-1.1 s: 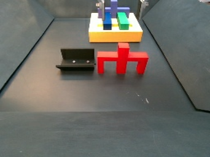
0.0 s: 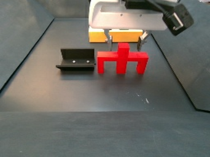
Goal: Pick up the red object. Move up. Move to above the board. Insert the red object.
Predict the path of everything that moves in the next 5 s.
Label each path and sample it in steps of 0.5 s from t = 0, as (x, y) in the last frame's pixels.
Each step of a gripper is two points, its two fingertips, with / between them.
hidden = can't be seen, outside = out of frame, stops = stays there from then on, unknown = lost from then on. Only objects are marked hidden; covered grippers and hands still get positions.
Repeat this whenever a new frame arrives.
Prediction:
red three-legged block: (122, 59) (122, 59) (125, 60) (126, 58) (127, 55) (129, 47) (136, 14) (138, 0) hidden hidden hidden
gripper: (110, 49)/(137, 49) (111, 51)/(137, 52) (119, 53)/(131, 53) (120, 52)/(132, 52) (120, 52)/(132, 52) (122, 42)/(135, 42) (127, 6)/(143, 7) outside outside outside outside

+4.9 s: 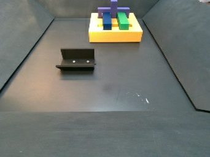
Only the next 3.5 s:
red three-legged block: hidden hidden (115, 5) (115, 8) (115, 10) (115, 13) (115, 14) (115, 16)
gripper: outside outside outside (109, 0)/outside (110, 2)/(119, 2) (109, 7)/(118, 6) (110, 7)/(119, 6) (110, 10)/(118, 9)

